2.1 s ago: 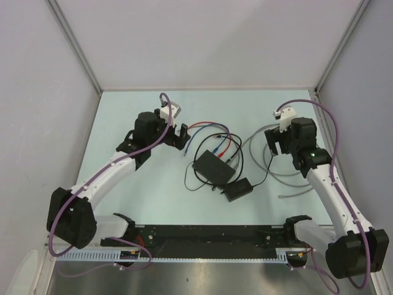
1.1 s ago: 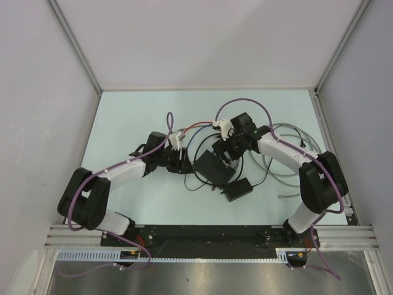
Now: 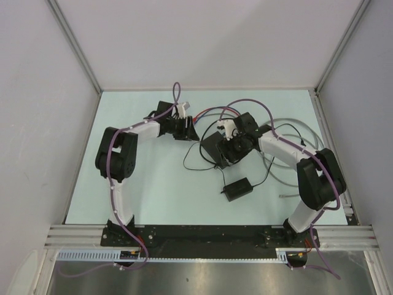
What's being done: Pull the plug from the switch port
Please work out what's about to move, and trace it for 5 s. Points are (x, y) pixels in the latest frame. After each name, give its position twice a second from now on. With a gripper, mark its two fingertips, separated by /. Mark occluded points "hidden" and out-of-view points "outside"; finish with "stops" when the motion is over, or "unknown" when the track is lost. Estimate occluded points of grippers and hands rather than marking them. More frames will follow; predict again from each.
black network switch: (220, 149) (220, 149) (220, 149) (220, 149) (220, 149) (220, 149) (220, 149) (212, 153) (208, 156) stops
black ethernet cable: (225, 141) (225, 141) (225, 135) (229, 126) (230, 124) (229, 124) (229, 124) (226, 128) (225, 132) stops
robot's left gripper: (192, 140)/(199, 140) (180, 132)/(190, 134) (173, 137)/(183, 139) (175, 141)/(184, 142) (179, 144)/(189, 146) (182, 149)/(192, 150) (181, 152)/(191, 153) (180, 153)/(190, 155) (192, 157)/(197, 162) (195, 162)/(201, 172) (199, 164)/(203, 170)
robot's right gripper: (223, 165)/(234, 156) (223, 168)/(226, 159) (223, 155)/(223, 155) (230, 129)/(230, 129) (232, 129)/(242, 123) (232, 148)/(240, 143) (230, 153)/(236, 150) (220, 161)/(225, 158) (221, 154)/(226, 151) (218, 157)/(218, 157) (218, 157)/(218, 157)

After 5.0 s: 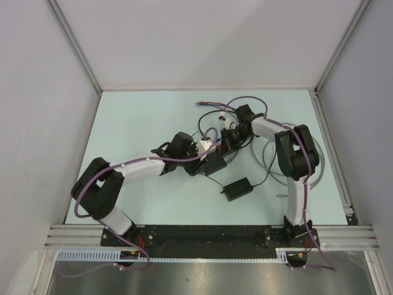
robot's left gripper: (199, 164)/(203, 170) (201, 165)/(205, 171) (202, 165)/(205, 172) (200, 166)/(203, 172) (202, 170)/(202, 171) (204, 171)/(204, 171) (206, 173)/(206, 173) (204, 172)/(204, 172) (202, 171)/(202, 171) (203, 172)/(203, 172) (201, 175)/(201, 175)

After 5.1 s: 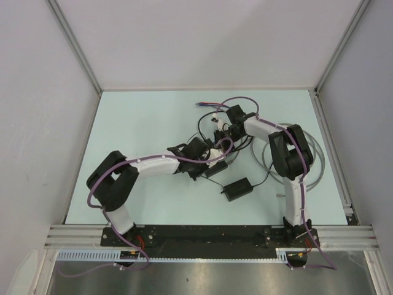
black ethernet cable: (225, 132) (224, 133) (223, 135) (223, 135) (223, 136) (220, 132) (214, 126) (216, 127) stops
robot's left gripper: (200, 175)/(200, 175) (198, 177)/(198, 177) (171, 169)/(171, 169) (161, 135)/(176, 144) (168, 133)/(183, 140) (166, 139)/(181, 146) (162, 140)/(177, 147) (171, 147)/(186, 153) (187, 158)/(189, 159) (191, 159)/(191, 159) (193, 155)/(193, 155)
robot's right gripper: (213, 159)/(213, 159) (216, 157)/(216, 157) (222, 157)/(226, 154) (224, 156)/(229, 151) (214, 154)/(216, 150) (202, 140)/(202, 140) (182, 129)/(185, 126) (209, 140)/(219, 130) (224, 158)/(229, 154) (222, 165)/(226, 162) (222, 168)/(227, 164)

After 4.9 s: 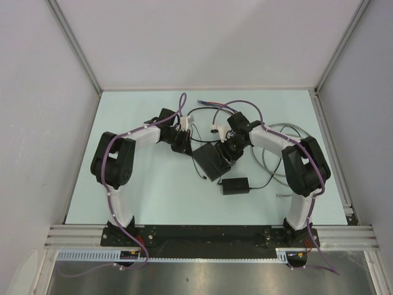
black network switch: (211, 162) (208, 163) (202, 165) (201, 165) (201, 164) (200, 164) stops
blue ethernet cable: (223, 120) (227, 125) (233, 132) (233, 132) (232, 131) (230, 128) (228, 126) stops
red ethernet cable: (227, 122) (230, 128) (235, 136) (235, 136) (235, 135) (233, 132) (232, 130) stops
black ethernet cable: (217, 128) (218, 132) (219, 139) (218, 139) (218, 137) (218, 134) stops
robot's left gripper: (193, 155)/(193, 155) (193, 153)/(193, 153) (175, 141)/(185, 141) (184, 125)/(184, 125) (199, 149)/(199, 149) (198, 155)/(198, 155) (197, 153)/(197, 153) (195, 153)/(195, 153) stops
robot's right gripper: (222, 167)/(227, 163) (220, 171)/(225, 166) (215, 167)/(219, 161) (226, 144)/(229, 140) (225, 156)/(226, 151) (217, 151)/(219, 145) (212, 145)/(214, 140) (211, 148)/(212, 144) (209, 154)/(209, 149) (210, 147)/(210, 142) (209, 142)/(211, 136)

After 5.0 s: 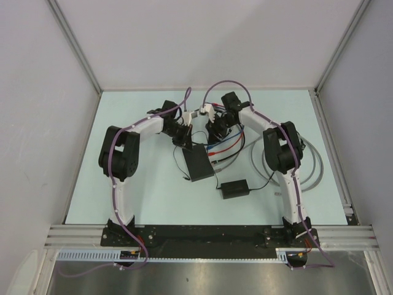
blue ethernet cable: (228, 125) (228, 125) (228, 124) (229, 125) (230, 126) (230, 126) (231, 126) (235, 129) (242, 128) (271, 120) (289, 121)
robot's right gripper: (209, 142)/(210, 137) (209, 146)/(211, 142) (208, 148)/(209, 145) (208, 148)/(209, 147) (205, 150)/(206, 150) (206, 151)/(206, 151) (206, 151)/(206, 151) (210, 153)/(210, 153) (216, 150)/(216, 150) (235, 127)/(235, 127) (252, 105)/(256, 104)

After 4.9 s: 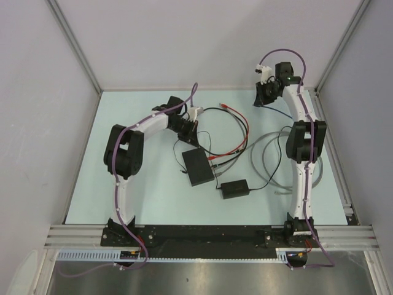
black network switch: (198, 167) (198, 167) (198, 166) (201, 165) (201, 165) (202, 165) (205, 163) stops
blue ethernet cable: (290, 120) (283, 123) (281, 125) (281, 125) (282, 125) (282, 125) (285, 125) stops
robot's left gripper: (199, 146)/(199, 146) (181, 151)/(181, 151) (183, 157)/(183, 157) (191, 140)/(191, 140) (184, 149)/(184, 149) (187, 160)/(187, 160) (190, 152)/(190, 152) (190, 151)/(190, 151) (190, 152)/(190, 152) stops
robot's right gripper: (255, 105)/(256, 104) (229, 128)/(235, 126) (217, 142)/(221, 140) (216, 143)/(218, 142) (214, 153)/(216, 151) (212, 157)/(214, 155) (215, 150)/(216, 149) (220, 147)/(222, 147) (218, 148)/(219, 148) (216, 151)/(217, 150) (214, 152)/(215, 151)

